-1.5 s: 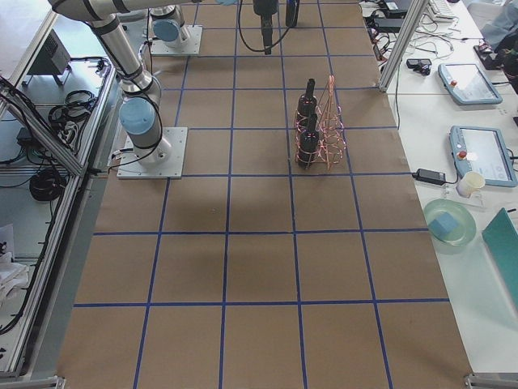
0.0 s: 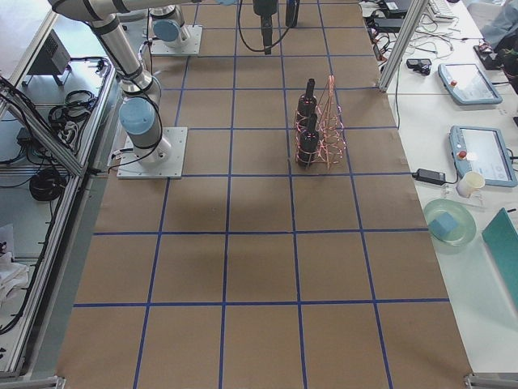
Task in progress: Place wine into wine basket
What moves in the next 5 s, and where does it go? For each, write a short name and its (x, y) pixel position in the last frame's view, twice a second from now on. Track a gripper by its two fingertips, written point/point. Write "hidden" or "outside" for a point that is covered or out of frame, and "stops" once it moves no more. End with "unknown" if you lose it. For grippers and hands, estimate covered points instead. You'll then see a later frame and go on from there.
dark wine bottle: (292, 7) (292, 7) (292, 7) (292, 7) (292, 7) (292, 7) (292, 7) (293, 7) (294, 7) (295, 10) (292, 19)
robot's left gripper: outside outside outside outside outside outside outside outside outside outside outside/(293, 0)

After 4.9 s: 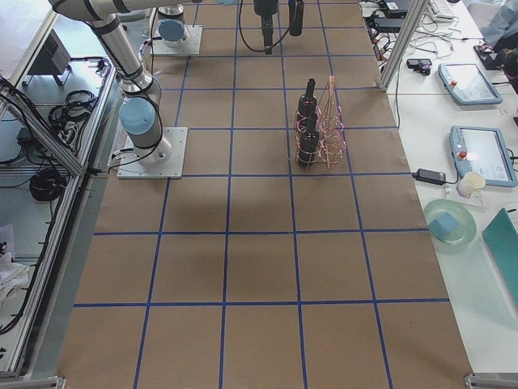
dark wine bottle: (296, 15) (280, 31) (264, 46) (255, 56) (253, 58) stops
robot's left gripper: outside (279, 15)/(278, 19) (262, 29)/(261, 33) (256, 36)/(255, 39) (256, 38)/(254, 41) (255, 38)/(253, 42) (258, 29)/(254, 38) (273, 2)/(273, 12) outside outside outside
robot's right gripper: (267, 39)/(268, 54) (267, 39)/(268, 54) (266, 40)/(267, 55) (266, 40)/(266, 55) (265, 39)/(266, 55) (265, 40)/(266, 55) (265, 40)/(266, 55) (267, 38)/(267, 53) (271, 18)/(269, 32) (259, 25)/(256, 37) (256, 34)/(253, 46)

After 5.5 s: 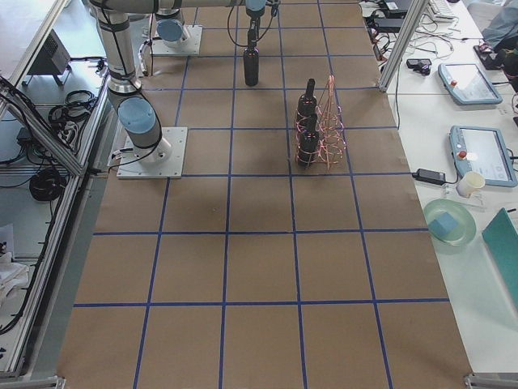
dark wine bottle: (251, 62) (251, 62) (251, 62) (251, 62) (251, 62) (252, 63) (253, 65) (268, 77) (283, 90) (305, 97) (314, 105)
robot's right gripper: (256, 39)/(253, 46) (255, 42)/(254, 43) (255, 38)/(253, 45) (253, 37)/(251, 45) (251, 40)/(250, 45) (252, 37)/(251, 41) (254, 43)/(253, 48) (263, 62)/(264, 67) (285, 65)/(287, 71) (312, 74)/(314, 80) (315, 79)/(317, 85)

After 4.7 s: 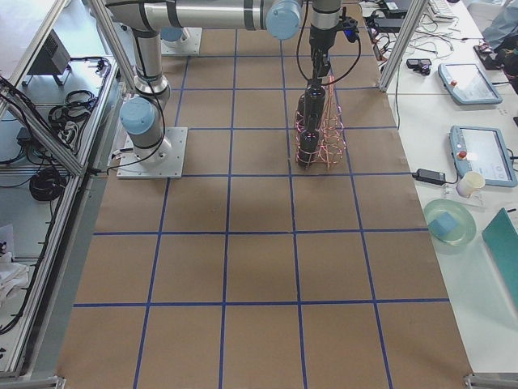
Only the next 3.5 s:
dark wine bottle: (314, 100) (313, 109) (313, 118) (312, 122) stops
robot's right gripper: (315, 77)/(317, 83) (315, 80)/(317, 86) (313, 89)/(316, 95) (313, 101)/(316, 106) (313, 89)/(318, 101) (295, 56)/(301, 72) (280, 44)/(280, 60) (280, 44)/(280, 60)

